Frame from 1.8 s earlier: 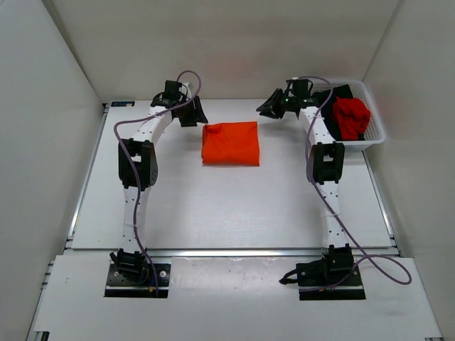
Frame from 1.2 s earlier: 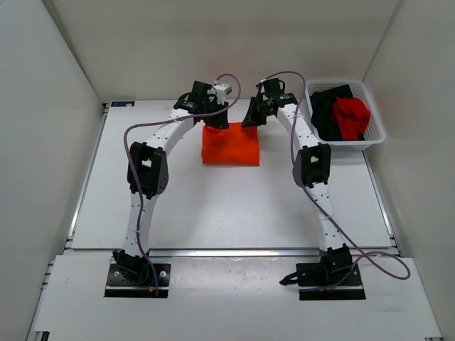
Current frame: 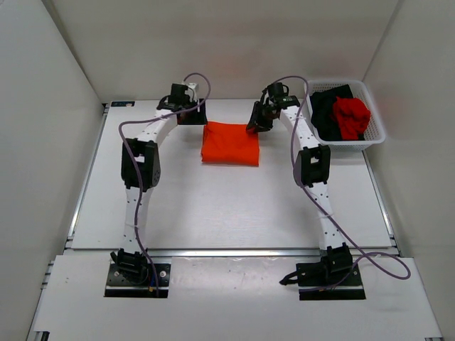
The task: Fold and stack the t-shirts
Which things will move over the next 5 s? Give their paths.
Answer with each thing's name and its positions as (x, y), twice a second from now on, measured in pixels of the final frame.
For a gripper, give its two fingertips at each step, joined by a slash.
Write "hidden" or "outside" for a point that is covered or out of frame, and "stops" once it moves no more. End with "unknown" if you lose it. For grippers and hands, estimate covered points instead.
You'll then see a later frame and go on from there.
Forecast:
orange t-shirt: (230, 144) (229, 144) (228, 144) (211, 141) (178, 135) (142, 131) (124, 129) (122, 129) (122, 129) (122, 125) (122, 120)
robot's left gripper: (191, 121)/(208, 121) (201, 145)/(218, 143) (203, 151)/(212, 149) (199, 149)/(200, 149) (158, 139)/(158, 140) (117, 129)/(118, 129) (94, 125)/(99, 125) (90, 119)/(111, 120) (105, 133)/(123, 130) (117, 134)/(134, 130) (117, 126)/(136, 121)
robot's right gripper: (248, 128)/(253, 130) (261, 103)/(268, 104) (268, 102)/(275, 103) (268, 105)/(275, 106) (269, 103)/(276, 104) (267, 105)/(274, 105) (267, 108)/(275, 109) (261, 111)/(268, 111) (258, 115)/(265, 116) (260, 116)/(268, 116) (258, 114)/(265, 114)

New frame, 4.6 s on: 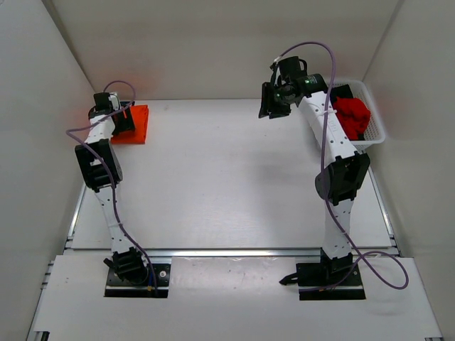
black t-shirt with blue star: (335, 113) (335, 113) (335, 113) (335, 113) (335, 113) (335, 113) (335, 113) (335, 113) (338, 108) (345, 89) (324, 70)
red t-shirt: (351, 117) (351, 117) (351, 117) (351, 117) hidden hidden (351, 117) (351, 117) (354, 115) (349, 117) (340, 120)
robot's left gripper: (118, 132)/(134, 128) (118, 124)/(137, 120) (116, 111)/(136, 107) (165, 124)/(188, 131) (169, 168)/(189, 180) (194, 146)/(213, 156) (188, 142)/(208, 151) (188, 144)/(208, 154) (188, 145)/(208, 155) (186, 143)/(206, 154) (166, 132)/(189, 140)
robot's right gripper: (260, 116)/(267, 116) (258, 115)/(265, 115) (262, 111)/(281, 111) (335, 124)/(362, 135) (316, 138)/(344, 144) (325, 106)/(341, 111) (323, 119)/(336, 124) (319, 124)/(324, 127) (340, 95)/(341, 96) (379, 21)/(379, 21) outside

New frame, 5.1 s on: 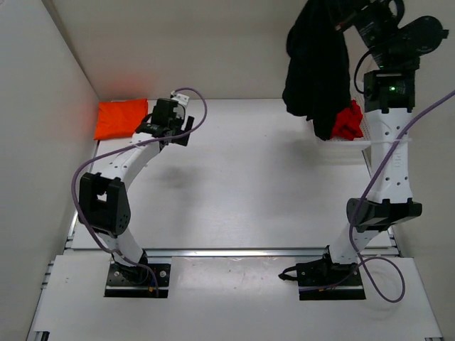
black t-shirt with blue star: (317, 67) (247, 135) (229, 170) (228, 175) (228, 175) (222, 167) (217, 137) (218, 139) (218, 139) (218, 139) (223, 140)
robot's left gripper: (159, 130)/(182, 137) (125, 120)/(151, 122) (142, 141)/(166, 148) (153, 194)/(171, 197) (172, 192)/(178, 192) (161, 153)/(162, 153) (176, 139)/(186, 147) (141, 146)/(162, 150) (150, 156)/(169, 157) (156, 156)/(172, 156) (162, 156)/(162, 156)
robot's right gripper: outside (288, 13)/(293, 13) (263, 134)/(284, 135) (269, 200)/(291, 199) (269, 195)/(289, 197) (278, 165)/(278, 165) (272, 117)/(288, 119) (240, 145)/(254, 144) (241, 156)/(255, 156) (236, 158)/(249, 157) (246, 155)/(246, 155)

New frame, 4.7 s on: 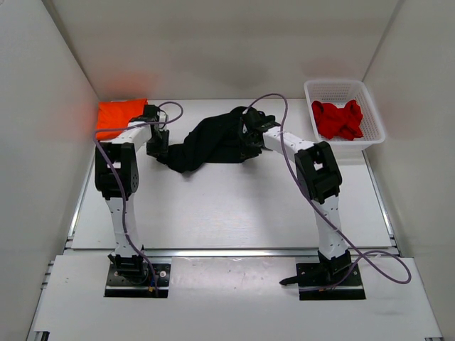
black t-shirt with blue star: (218, 139) (225, 140) (228, 146) (229, 153) (228, 146) (225, 119) (223, 120) (222, 157) (224, 130) (225, 123) (223, 154)
robot's left gripper: (158, 157)/(167, 157) (153, 145)/(153, 145) (152, 171)/(152, 171) (157, 185)/(157, 185) (156, 184)/(156, 184) (152, 153)/(152, 153) (133, 93)/(133, 93) (144, 209)/(144, 209) (150, 121)/(150, 121) (124, 83)/(124, 83) (143, 184)/(143, 184)
robot's right gripper: (241, 158)/(243, 158) (269, 142)/(269, 142) (295, 192)/(305, 194) (281, 189)/(299, 192) (281, 186)/(294, 187) (285, 160)/(285, 160) (321, 96)/(321, 96) (300, 208)/(300, 208) (300, 111)/(300, 111) (321, 93)/(321, 93) (317, 181)/(317, 181)

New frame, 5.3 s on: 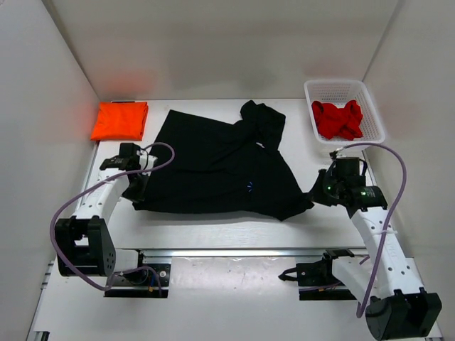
black t-shirt with blue star: (220, 166) (222, 115) (231, 120) (222, 164) (217, 168) (217, 179) (215, 175) (218, 163) (232, 132) (243, 105) (234, 136)
robot's left gripper: (137, 201)/(138, 201) (135, 91)/(135, 91) (134, 127)/(135, 128) (138, 212)/(138, 212) (125, 212)/(125, 212) (121, 216)/(121, 216) (120, 181)/(120, 181) (120, 178)/(120, 178) (138, 118)/(138, 118) (134, 113)/(134, 113) (131, 175)/(131, 175)
robot's right gripper: (307, 196)/(307, 196) (325, 70)/(325, 70) (324, 142)/(324, 142) (306, 218)/(306, 218) (318, 208)/(318, 208) (312, 203)/(312, 203) (292, 184)/(292, 184) (303, 165)/(303, 165) (322, 71)/(322, 71) (329, 84)/(329, 84) (312, 183)/(312, 183)

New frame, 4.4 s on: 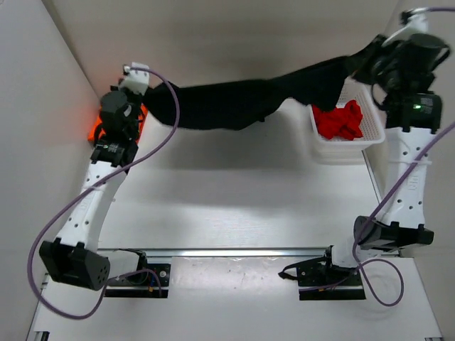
black t-shirt with blue star: (245, 98) (236, 128) (227, 159) (221, 173) (218, 176) (217, 178) (217, 178) (217, 178) (216, 175) (213, 172) (212, 170)
robot's left gripper: (124, 90)/(124, 90) (133, 167)/(133, 167) (130, 212)/(130, 212) (111, 210)/(130, 226) (117, 146)/(138, 159) (151, 129)/(164, 139) (161, 138)/(168, 144) (160, 138)/(166, 141) (159, 139)/(159, 139) (152, 113)/(153, 113) (140, 110)/(152, 119)
robot's right gripper: (345, 61)/(345, 61) (317, 175)/(317, 175) (307, 212)/(307, 212) (307, 220)/(314, 224) (265, 129)/(265, 129) (267, 133)/(267, 133) (271, 138)/(271, 138) (272, 138)/(272, 138) stops

